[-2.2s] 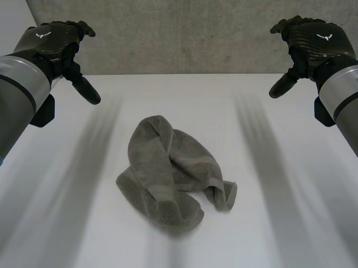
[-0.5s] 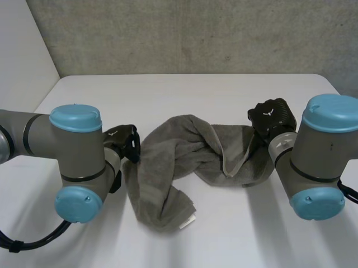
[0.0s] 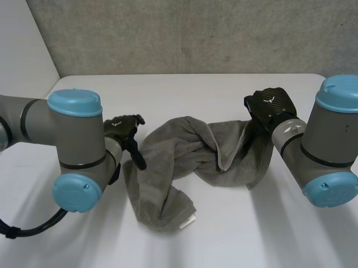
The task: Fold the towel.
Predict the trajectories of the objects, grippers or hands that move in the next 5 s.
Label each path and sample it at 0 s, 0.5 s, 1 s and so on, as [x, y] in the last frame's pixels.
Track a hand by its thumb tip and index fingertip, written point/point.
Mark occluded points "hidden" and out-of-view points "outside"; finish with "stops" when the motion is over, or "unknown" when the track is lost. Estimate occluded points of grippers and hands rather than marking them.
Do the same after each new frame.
gray towel: [195, 164] [202, 154] [189, 83] [196, 160] [196, 160] [193, 160] [194, 151] [200, 153] [187, 76] [192, 89] [201, 131]
left robot hand: [143, 167]/[143, 123] [150, 149]/[153, 133] [128, 76]/[135, 52] [148, 177]/[169, 141] [125, 154]/[143, 96] [127, 174]/[139, 135] [121, 149]/[130, 129] [116, 132]/[126, 114] [96, 76]/[100, 56] [94, 100]/[98, 81] [98, 151]/[103, 134]
right robot hand: [256, 126]/[248, 111] [253, 116]/[248, 100] [277, 82]/[267, 64] [278, 162]/[265, 122] [270, 172]/[257, 125] [249, 184]/[240, 154] [260, 155]/[250, 139] [269, 138]/[257, 121] [273, 80]/[262, 58] [279, 111]/[268, 90] [285, 170]/[274, 150]

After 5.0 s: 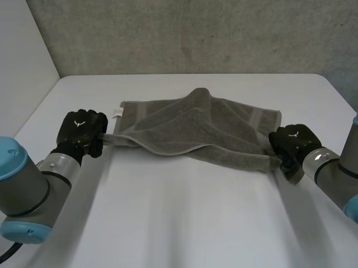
gray towel: [201, 131] [201, 134] [201, 138] [200, 139] [200, 139] [199, 137] [199, 132] [199, 129] [203, 144] [198, 141] [196, 143]
left robot hand: [98, 151]/[103, 134] [93, 152]/[100, 136] [92, 152]/[98, 135] [87, 150]/[93, 135] [86, 150]/[91, 135] [83, 148]/[89, 132] [81, 143]/[86, 126] [71, 129]/[77, 110] [69, 143]/[78, 123] [92, 129]/[97, 114] [108, 130]/[111, 93]
right robot hand: [285, 170]/[274, 150] [284, 171]/[272, 153] [282, 182]/[267, 162] [278, 190]/[261, 162] [278, 191]/[263, 169] [282, 182]/[268, 164] [289, 158]/[278, 141] [306, 135]/[294, 121] [331, 145]/[312, 134] [296, 122]/[285, 114] [276, 120]/[267, 89]

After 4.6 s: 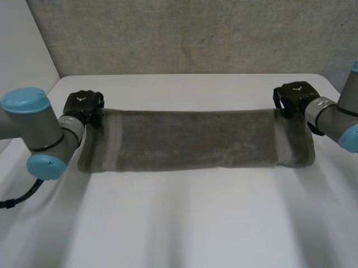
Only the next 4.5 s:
gray towel: [197, 140] [196, 143] [196, 143] [213, 145] [217, 147] [201, 147] [191, 148] [190, 148] [206, 157] [198, 165]
left robot hand: [97, 124]/[101, 110] [110, 132]/[114, 88] [106, 156]/[111, 104] [106, 158]/[111, 105] [112, 157]/[118, 104] [126, 152]/[135, 97] [136, 155]/[145, 101] [139, 170]/[144, 121] [139, 175]/[142, 121] [138, 156]/[139, 97]
right robot hand: [286, 116]/[278, 108] [274, 121]/[265, 84] [290, 154]/[277, 114] [307, 126]/[298, 104] [304, 122]/[295, 106] [270, 155]/[256, 126] [250, 174]/[235, 141] [251, 171]/[239, 148] [276, 172]/[262, 152] [225, 177]/[198, 150]

